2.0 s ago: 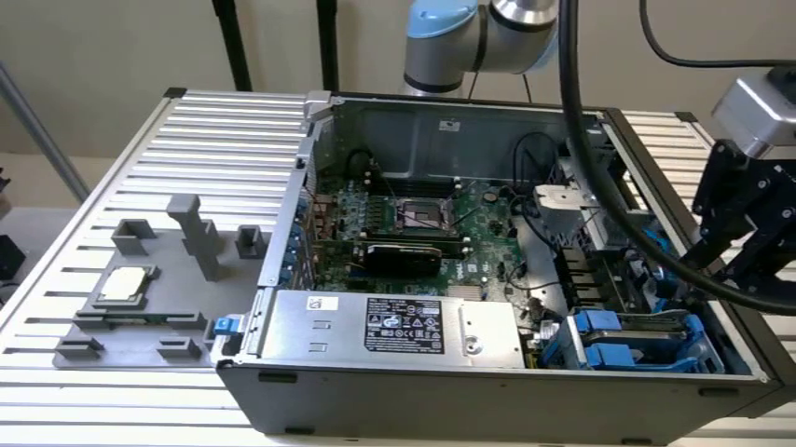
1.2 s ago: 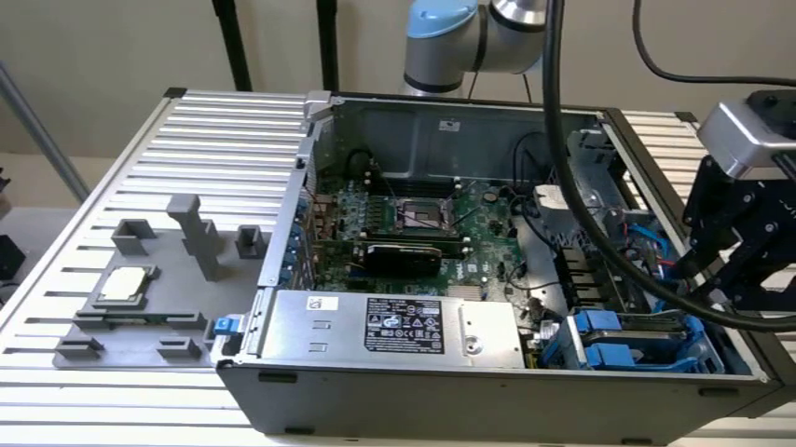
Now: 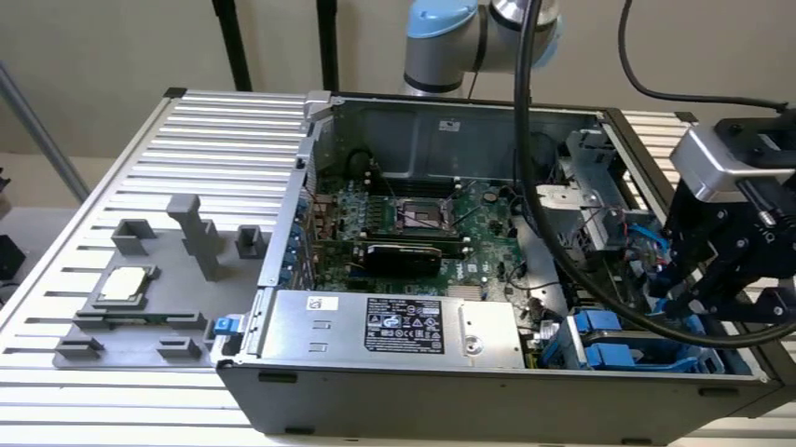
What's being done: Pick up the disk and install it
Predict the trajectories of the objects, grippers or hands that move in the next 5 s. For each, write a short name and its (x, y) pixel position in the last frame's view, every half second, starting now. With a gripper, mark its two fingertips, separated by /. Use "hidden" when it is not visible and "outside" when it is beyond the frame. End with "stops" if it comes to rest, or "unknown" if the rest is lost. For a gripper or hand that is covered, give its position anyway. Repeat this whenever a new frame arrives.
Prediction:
gripper: (673, 302)/(673, 302) (650, 254)/(696, 340) (639, 254)/(684, 340) (635, 260)/(680, 348) (644, 276)/(692, 371) (647, 279)/(694, 377) (650, 274)/(696, 372) (657, 266)/(702, 364) (663, 265)/(709, 362) (663, 265)/(713, 362) (664, 266)/(717, 362)

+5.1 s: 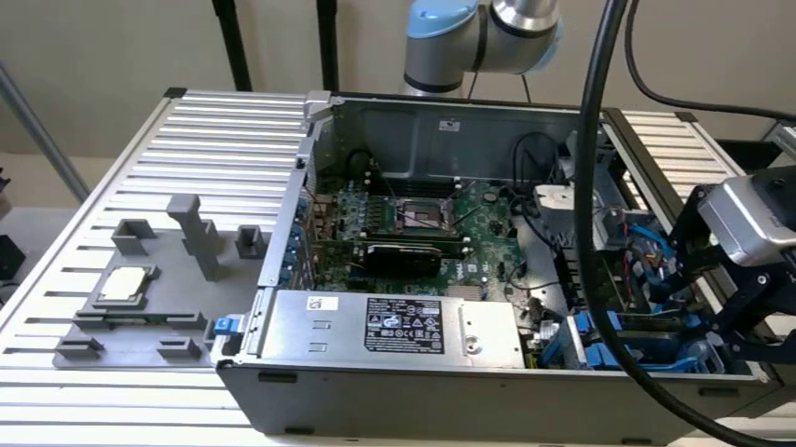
gripper: (664, 266)/(717, 363) (664, 269)/(720, 364) (666, 270)/(725, 364) (666, 270)/(725, 364) (666, 269)/(725, 363) (667, 269)/(726, 363) (668, 267)/(727, 362) (686, 317)/(686, 317) (686, 316)/(686, 316) (685, 314)/(685, 314) (672, 313)/(672, 313)

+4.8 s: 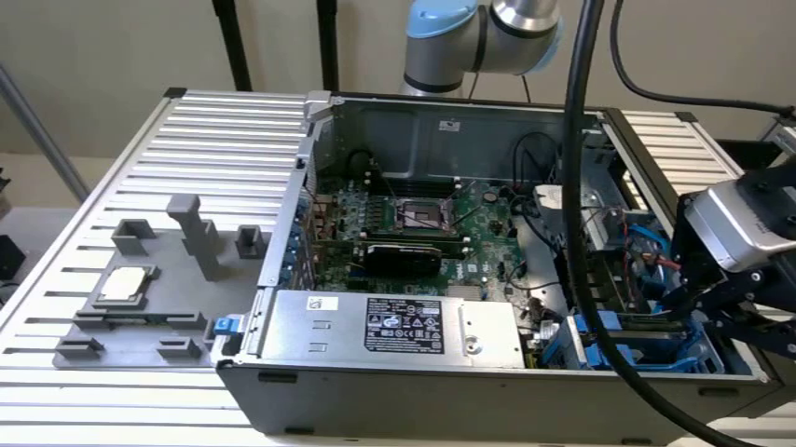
gripper: (678, 313)/(678, 313) (666, 313)/(666, 313) (663, 313)/(663, 313) (661, 315)/(661, 315) (658, 317)/(658, 317) stops

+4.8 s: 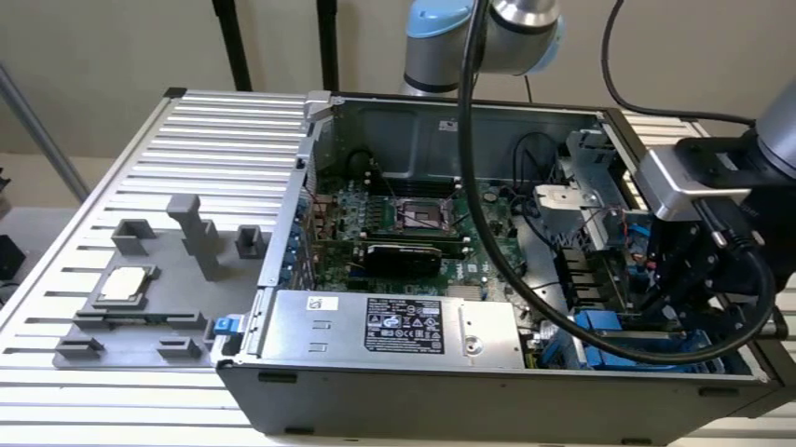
gripper: (653, 317)/(653, 317) (653, 318)/(653, 318) (653, 318)/(653, 318) (652, 319)/(652, 319) (652, 319)/(652, 319) (652, 318)/(652, 318) (652, 319)/(652, 319) (653, 321)/(653, 321) (640, 275)/(683, 358) (642, 273)/(685, 357) (643, 267)/(687, 352)

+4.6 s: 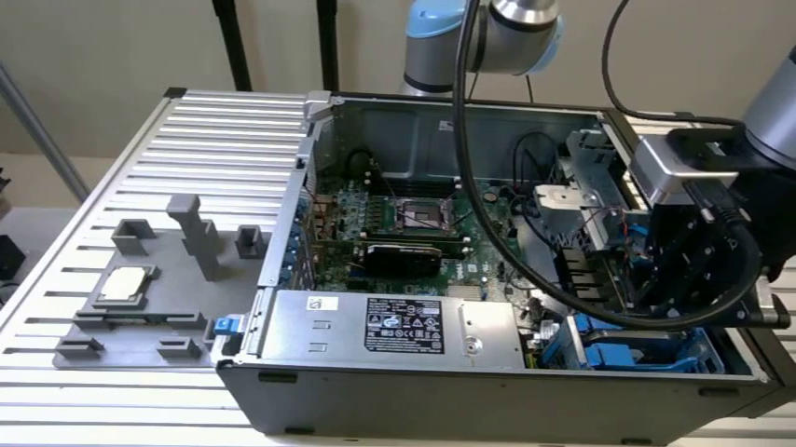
gripper: (643, 271)/(687, 355) (642, 267)/(685, 352) (640, 267)/(683, 351) (640, 267)/(683, 351) (640, 267)/(683, 351) (640, 266)/(683, 351) (650, 254)/(697, 341) (662, 238)/(714, 327) (658, 234)/(708, 321) (651, 228)/(699, 311) (646, 232)/(693, 314)

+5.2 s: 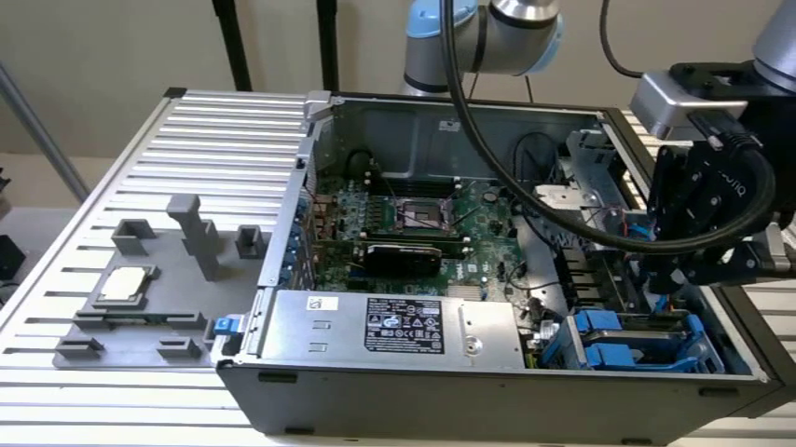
gripper: (645, 235)/(692, 316) (642, 242)/(688, 320) (656, 288)/(656, 288) (651, 289)/(651, 289) (645, 297)/(645, 297) (642, 303)/(642, 303) (643, 309)/(643, 309) stops

